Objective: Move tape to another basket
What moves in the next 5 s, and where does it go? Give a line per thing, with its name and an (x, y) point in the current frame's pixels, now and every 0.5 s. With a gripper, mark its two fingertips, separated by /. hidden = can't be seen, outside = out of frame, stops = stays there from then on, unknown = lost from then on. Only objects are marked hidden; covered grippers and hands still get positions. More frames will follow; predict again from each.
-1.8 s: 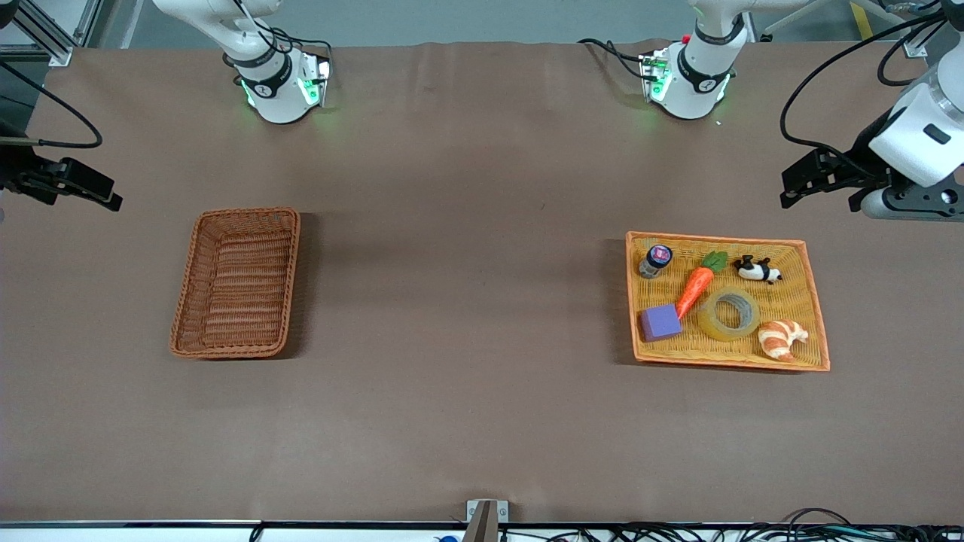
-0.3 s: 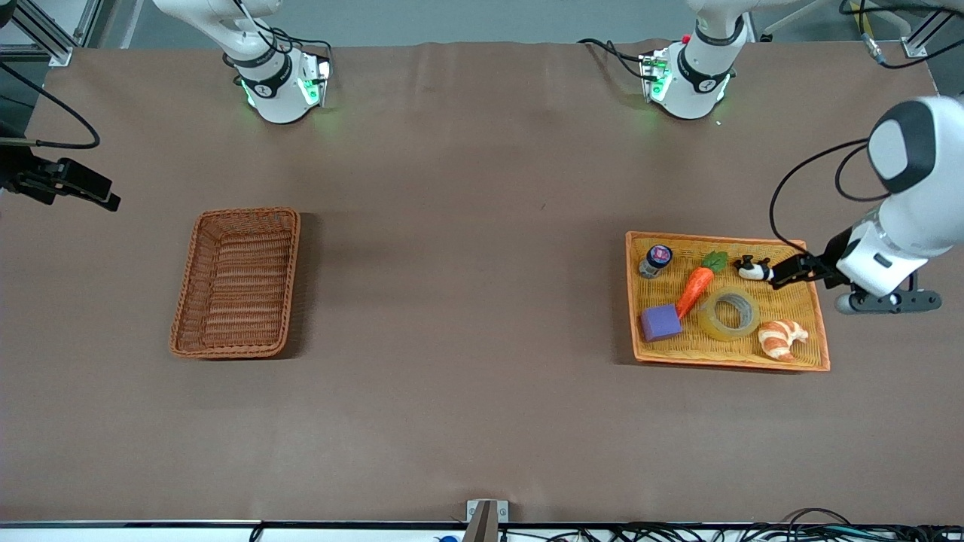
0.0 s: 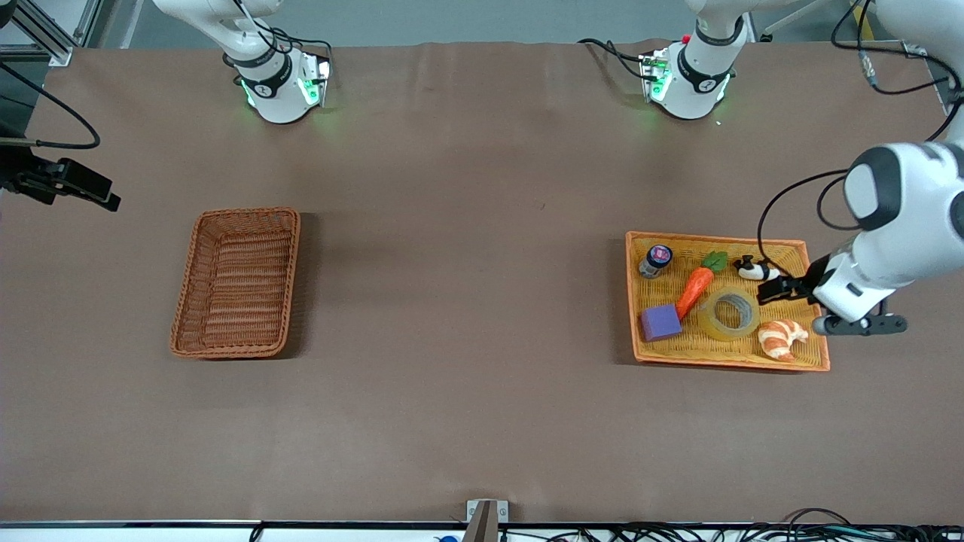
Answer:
yellow tape roll: (729, 315) (729, 315) (729, 315) (731, 313) (715, 309) (611, 294) (503, 276) (446, 275) (433, 283) stops
robot's left gripper: (761, 301)/(806, 300) (738, 310)/(779, 310) (731, 309)/(763, 308) (751, 311)/(760, 312) (747, 311)/(758, 312) (633, 295)/(644, 296) (518, 271)/(527, 272) (460, 274)/(469, 275) (442, 279)/(461, 282) (459, 272)/(501, 275) (553, 253)/(603, 254)
robot's right gripper: (56, 199)/(115, 205) (56, 199)/(115, 205) (56, 199)/(115, 205) (57, 198)/(116, 204) (57, 197)/(116, 203) (57, 197)/(116, 203) (57, 197)/(116, 203) (57, 197)/(116, 203) (57, 197)/(117, 203) (86, 202)/(144, 205) (240, 247)/(293, 244)

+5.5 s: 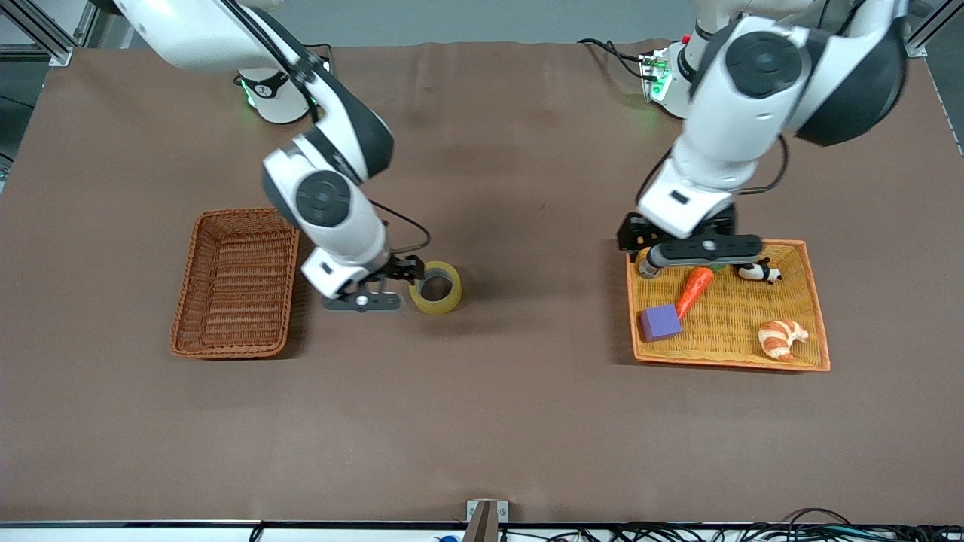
yellow tape roll: (435, 288) (435, 288) (435, 288) (435, 288) (435, 288) (429, 296) (404, 303) (293, 304) (227, 294) (226, 287) (232, 285)
robot's left gripper: (635, 258)/(691, 256) (730, 250)/(790, 253) (851, 225)/(916, 232) (843, 201)/(911, 210) (806, 207)/(870, 211) (797, 210)/(860, 215) (801, 214)/(865, 218) stops
robot's right gripper: (367, 281)/(412, 280) (401, 289)/(441, 284) (397, 293)/(436, 286) (394, 297)/(432, 290) (396, 298)/(427, 294) (401, 303)/(413, 302) (386, 309)/(395, 309) (262, 317)/(273, 315) (178, 304)/(189, 301) (208, 291)/(217, 289) (206, 291)/(229, 285)

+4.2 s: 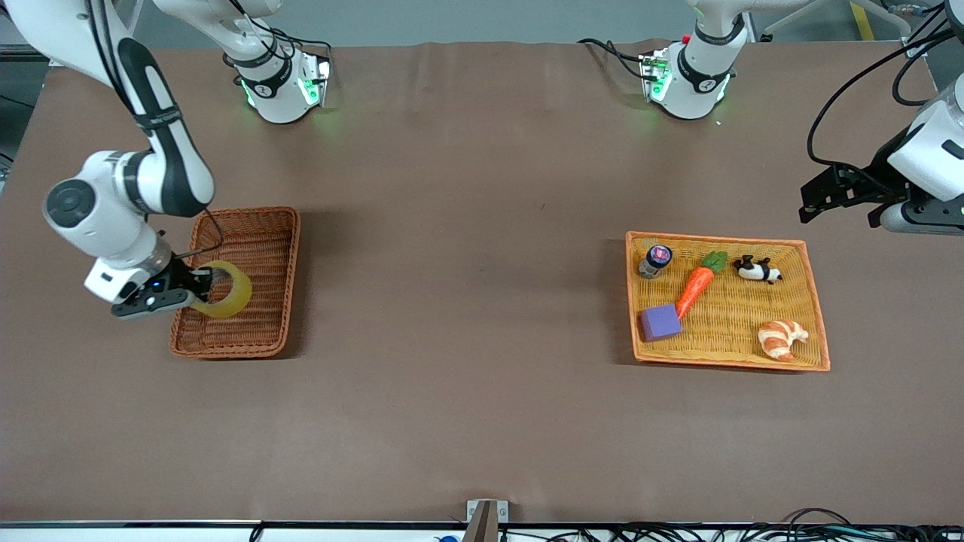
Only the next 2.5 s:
yellow tape roll: (221, 289) (228, 287) (235, 284) stops
robot's right gripper: (193, 299)/(203, 297) (211, 289)/(222, 287) (190, 297)/(224, 290) (128, 282)/(179, 283) (64, 212)/(125, 218) (60, 196)/(123, 201)

